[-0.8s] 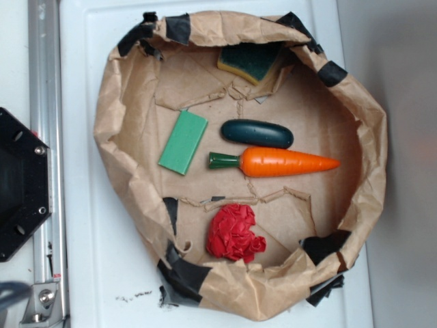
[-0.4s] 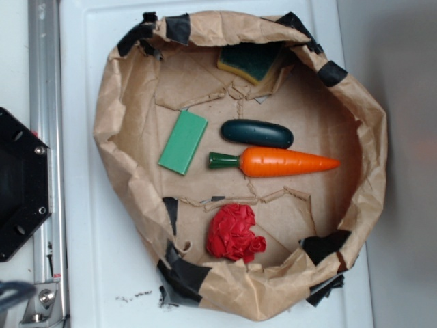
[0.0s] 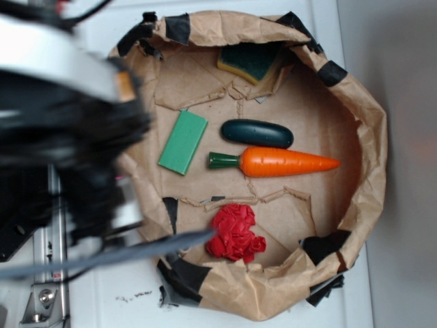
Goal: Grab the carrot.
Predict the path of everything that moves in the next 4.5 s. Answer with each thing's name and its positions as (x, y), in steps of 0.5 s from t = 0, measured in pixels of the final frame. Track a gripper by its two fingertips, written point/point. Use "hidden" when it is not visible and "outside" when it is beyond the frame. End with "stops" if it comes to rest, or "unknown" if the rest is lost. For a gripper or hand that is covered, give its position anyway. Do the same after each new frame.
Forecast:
orange toy carrot: (274, 162) (274, 162) (274, 162) (278, 167) (281, 172) (282, 176) (291, 177) (299, 177) hidden hidden
dark green toy cucumber: (257, 133) (257, 133) hidden hidden hidden hidden hidden hidden (238, 119) (238, 119)
crumpled red paper ball: (234, 233) (234, 233) (234, 233) (232, 235) (230, 236) (230, 237) (231, 234) (229, 233) (209, 242) (198, 246)
black robot gripper: (122, 109)/(108, 188) (227, 104)/(215, 172) (254, 113)/(250, 179) (270, 121)/(264, 183) (279, 132)/(270, 186) (277, 146)/(266, 185) (288, 154)/(275, 187) (292, 159)/(277, 191) (254, 163)/(241, 195) (244, 164)/(232, 198)

